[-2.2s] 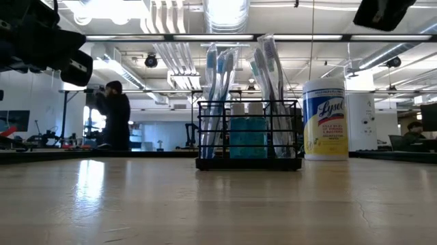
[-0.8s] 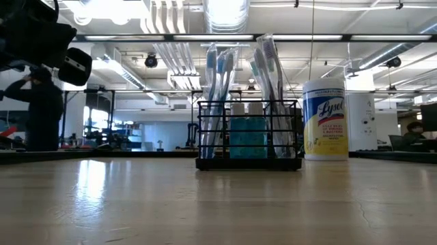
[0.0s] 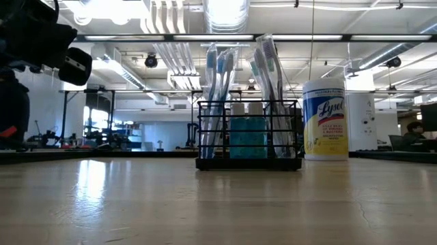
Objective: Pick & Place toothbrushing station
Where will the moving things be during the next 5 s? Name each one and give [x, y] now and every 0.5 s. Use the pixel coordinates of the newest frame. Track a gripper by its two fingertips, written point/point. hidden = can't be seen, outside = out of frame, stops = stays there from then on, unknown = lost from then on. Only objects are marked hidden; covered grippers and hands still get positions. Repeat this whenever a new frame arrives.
wrapped orange toothbrush: hidden hidden [408, 90] [292, 36] [201, 1] [186, 3] [171, 1] [169, 7] [167, 13] [138, 15] [92, 14]
robot's left gripper: [73, 41]/[69, 38] [74, 41]/[69, 38] [73, 40]/[69, 37] [73, 6]/[72, 5] [108, 1]/outside [147, 6]/outside [186, 12]/outside [193, 12]/outside [190, 14]/[189, 12] [155, 2]/[153, 0] [94, 7]/[92, 5]
robot's right gripper: outside outside outside [304, 14]/[304, 14] outside outside outside outside outside outside outside

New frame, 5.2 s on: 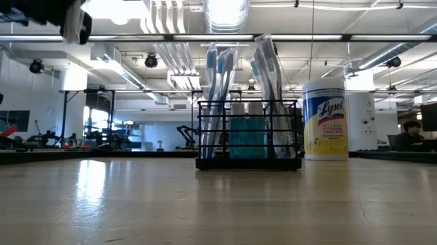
wrapped orange toothbrush: [74, 14] [81, 11] [96, 10] [132, 7] [158, 2] [169, 2] [174, 2] [182, 11] [191, 25] [198, 30] [204, 36]
robot's left gripper: [89, 8]/[86, 6] [91, 16]/[89, 15] outside outside outside outside outside outside outside outside outside
robot's right gripper: outside outside outside outside outside outside outside outside outside outside [194, 7]/[194, 7]

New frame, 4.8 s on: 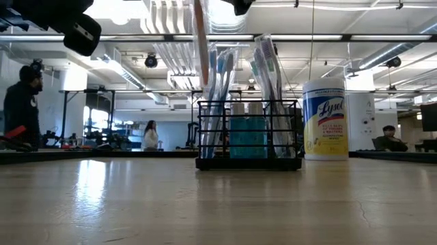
wrapped orange toothbrush: [200, 24] [211, 54] [213, 61] [211, 78] [207, 97] stops
robot's left gripper: outside outside outside [92, 4]/[89, 1] [92, 3]/[89, 0] [90, 4]/[87, 1] [96, 1]/outside outside outside outside outside
robot's right gripper: outside [202, 22]/[202, 23] [204, 32]/[204, 32] [202, 44]/[202, 45] [200, 40]/[205, 46] outside outside outside outside [340, 21]/[340, 22] [343, 30]/[342, 30]

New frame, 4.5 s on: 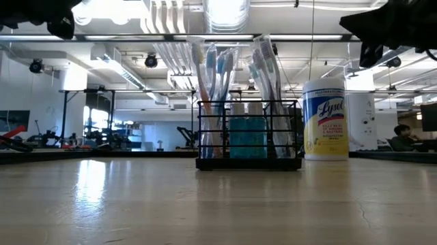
robot's left gripper: outside outside [76, 25]/[76, 25] [100, 46]/[99, 46] [100, 55]/[100, 55] [100, 61]/[100, 61] [98, 62]/[98, 62] [103, 70]/[103, 70] stops
robot's right gripper: [340, 21]/[340, 22] [343, 30]/[342, 30] [340, 40]/[340, 40] [334, 48]/[334, 48] [336, 51]/[336, 51] [339, 49]/[339, 49] [340, 51]/[340, 51] [339, 56]/[339, 56] stops

